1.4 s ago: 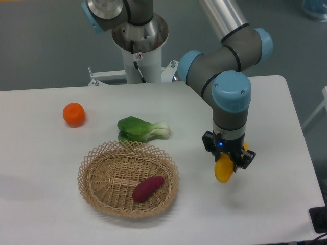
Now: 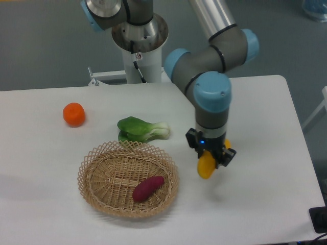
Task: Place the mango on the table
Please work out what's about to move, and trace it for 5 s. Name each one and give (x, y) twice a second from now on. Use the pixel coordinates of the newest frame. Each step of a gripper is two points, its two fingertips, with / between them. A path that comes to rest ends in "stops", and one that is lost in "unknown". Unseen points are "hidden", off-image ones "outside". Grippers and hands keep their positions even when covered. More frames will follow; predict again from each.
yellow mango: (213, 159) (169, 171) (125, 179) (79, 182) (57, 185) (54, 186) (51, 188) (49, 193) stops
gripper: (216, 163)/(203, 156) (176, 177)/(163, 169) (116, 186)/(106, 176) (68, 192)/(61, 181) (48, 193)/(42, 182) (45, 194)/(40, 183) (47, 195)/(40, 182) (46, 197)/(33, 176) (60, 196)/(42, 177) (158, 189)/(134, 173) (212, 172)/(188, 154)

